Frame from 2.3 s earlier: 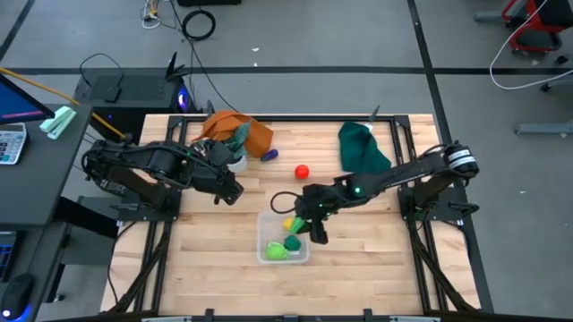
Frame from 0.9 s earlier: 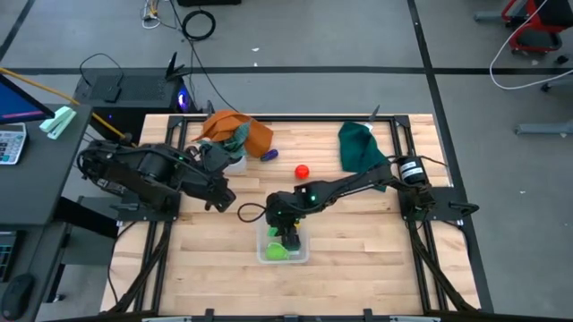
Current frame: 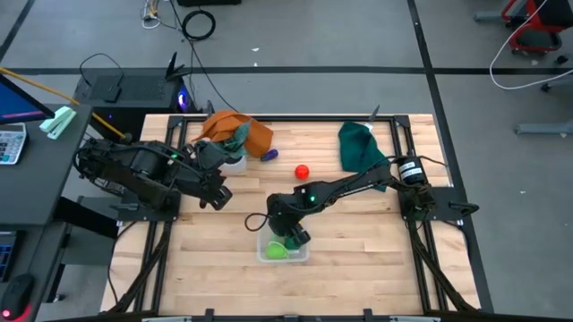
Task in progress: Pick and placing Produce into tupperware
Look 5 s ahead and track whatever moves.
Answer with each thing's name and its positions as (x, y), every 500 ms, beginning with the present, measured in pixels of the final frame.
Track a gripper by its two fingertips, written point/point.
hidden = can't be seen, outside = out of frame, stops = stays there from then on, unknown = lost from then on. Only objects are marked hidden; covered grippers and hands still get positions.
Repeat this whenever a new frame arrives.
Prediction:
robot's right gripper: (280, 234)/(275, 225) (281, 232)/(274, 224) (282, 234)/(273, 224) (281, 229)/(272, 218) (296, 203)/(293, 190) (308, 191)/(308, 179) (304, 180)/(303, 168) (300, 179)/(299, 162) (301, 181)/(301, 164) (300, 181)/(300, 168) (301, 179)/(301, 169)

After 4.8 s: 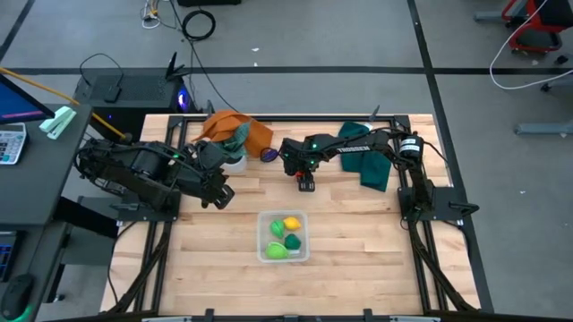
red toy tomato: (301, 171) (302, 169) (300, 186) (297, 216) (293, 229) (288, 232) (286, 235) stops
robot's left gripper: (224, 171)/(228, 176) (223, 171)/(228, 176) (224, 171)/(228, 176) (224, 171)/(229, 176) (225, 171)/(230, 176) (225, 171)/(230, 176) (225, 172)/(230, 177) (225, 172)/(230, 177) (225, 172)/(230, 177) (226, 172)/(230, 177) (244, 176)/(249, 182)
robot's right gripper: (300, 179)/(300, 169) (302, 177)/(302, 166) (299, 190)/(298, 178) (300, 228)/(297, 215) (293, 234)/(291, 221) (288, 239)/(285, 226) (288, 242)/(285, 230) (287, 242)/(284, 229) (288, 242)/(284, 226) (294, 217)/(293, 199) (308, 204)/(309, 187)

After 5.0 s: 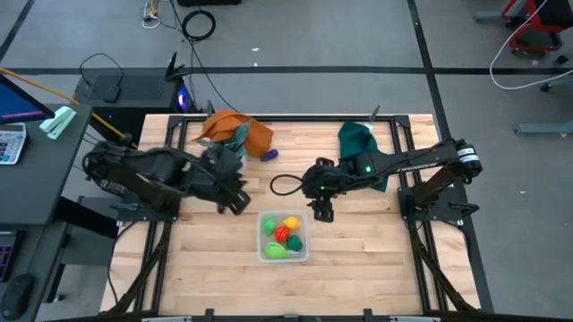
robot's left gripper: (241, 175)/(245, 181) (269, 169)/(273, 174) (289, 146)/(292, 151) (290, 142)/(293, 147) (285, 140)/(287, 145) (289, 130)/(290, 135) (275, 138)/(277, 144) (274, 141)/(278, 156) (271, 148)/(275, 162) (265, 155)/(268, 169) (271, 155)/(275, 168)
robot's right gripper: (308, 204)/(309, 187) (325, 199)/(328, 182) (333, 197)/(338, 180) (331, 200)/(336, 183) (327, 201)/(332, 185) (326, 200)/(331, 184) stops

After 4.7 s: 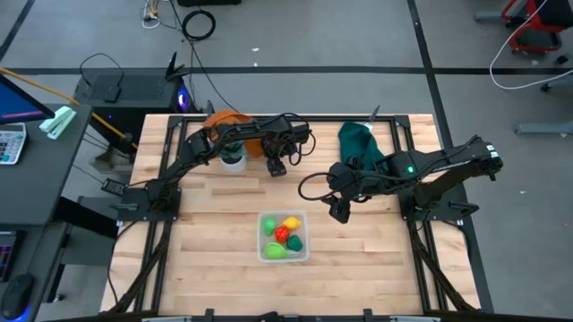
purple toy eggplant: hidden (273, 157) (273, 157) (275, 159) (279, 162) (283, 181) (286, 210) (289, 225) hidden hidden (294, 232)
robot's left gripper: (267, 156)/(270, 169) (273, 154)/(279, 166) (274, 155)/(279, 165) (274, 156)/(277, 163) (280, 152)/(282, 160) (284, 178)/(286, 186) (288, 205)/(291, 214) (292, 222)/(295, 231) (288, 225)/(291, 234) (289, 225)/(293, 236) (290, 218)/(293, 232)
robot's right gripper: (323, 200)/(329, 183) (323, 200)/(329, 184) (323, 200)/(329, 183) (322, 199)/(329, 182) (332, 199)/(338, 183) (355, 180)/(364, 166) (357, 180)/(366, 164) (357, 180)/(366, 164) (358, 186)/(366, 170) stops

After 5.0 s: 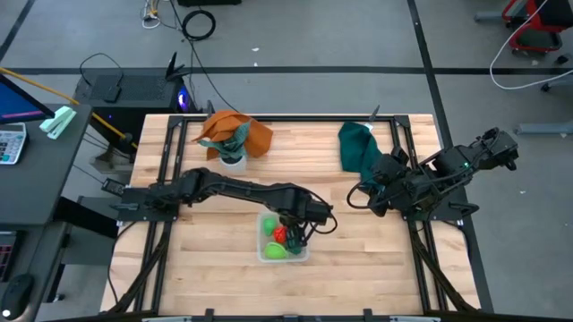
robot's left gripper: (290, 218)/(293, 232) (302, 200)/(305, 211) (305, 208)/(306, 214) (276, 195)/(277, 197) (250, 173)/(250, 174) (232, 167)/(232, 167) (223, 165)/(223, 166) (217, 170)/(217, 171) (212, 172)/(212, 172) (220, 180)/(220, 180) (223, 188)/(223, 188)
robot's right gripper: (358, 187)/(366, 171) (360, 186)/(368, 170) (369, 182)/(378, 167) (367, 177)/(377, 163) (349, 178)/(361, 166) (333, 177)/(346, 166) stops

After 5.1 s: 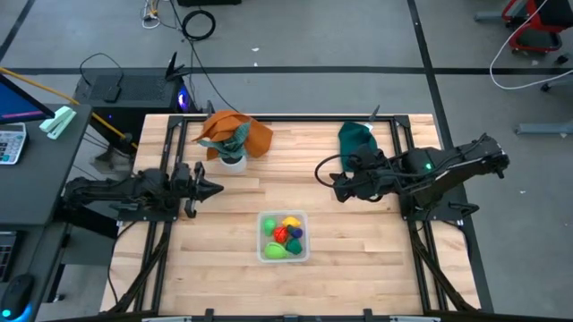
robot's right gripper: (331, 174)/(344, 165) (356, 165)/(366, 156) (368, 177)/(370, 175) (364, 184)/(364, 184) (370, 178)/(370, 178) (369, 185)/(369, 185) (362, 185)/(362, 185) (360, 180)/(360, 180) stops

